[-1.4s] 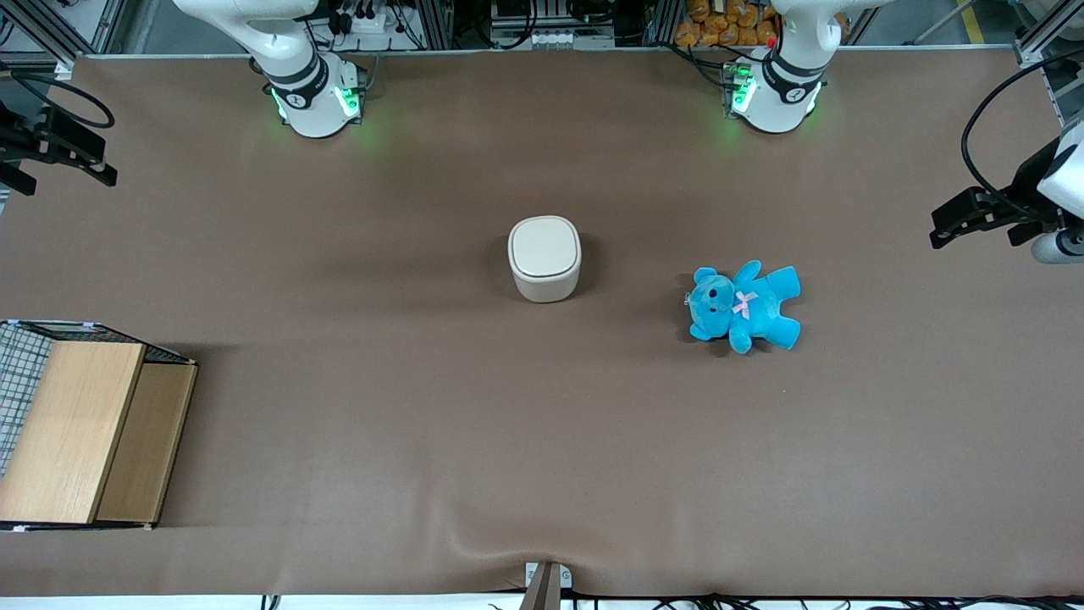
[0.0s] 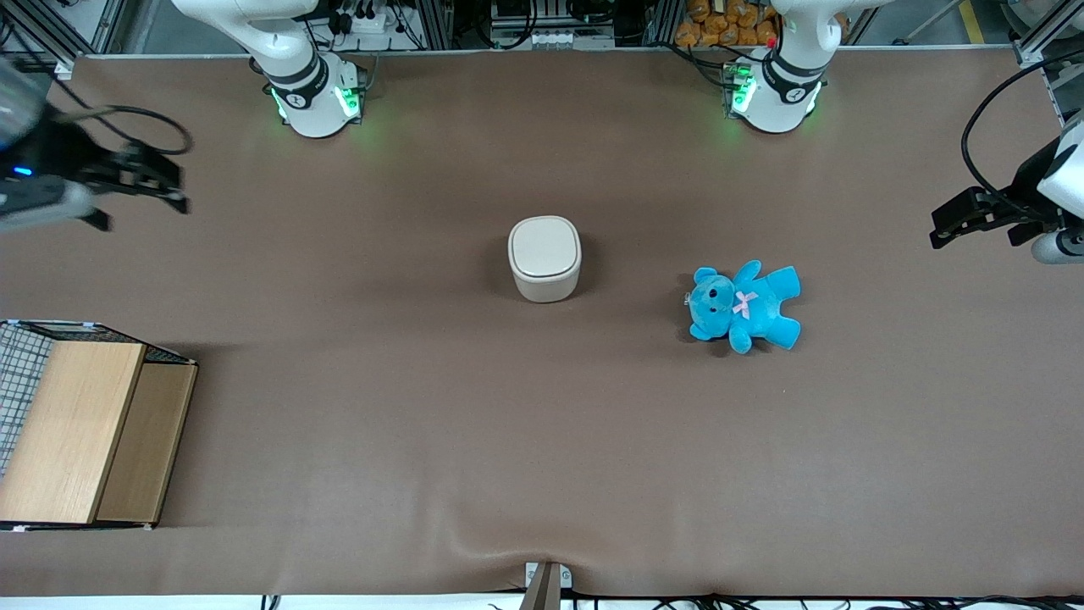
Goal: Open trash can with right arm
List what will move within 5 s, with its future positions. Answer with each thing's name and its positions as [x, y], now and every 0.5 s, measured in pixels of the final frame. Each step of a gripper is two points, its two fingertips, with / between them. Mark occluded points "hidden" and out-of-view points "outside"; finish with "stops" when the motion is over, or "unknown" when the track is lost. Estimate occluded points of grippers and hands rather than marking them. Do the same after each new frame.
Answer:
gripper: [110, 224]/[182, 208] [281, 253]/[340, 236] [414, 256]/[455, 249] [488, 251]/[490, 251] [516, 247]/[517, 247] [521, 242]/[522, 242] [517, 242]/[519, 242] [445, 243]/[467, 244] [252, 229]/[322, 230] [81, 202]/[158, 201] [77, 184]/[152, 184]

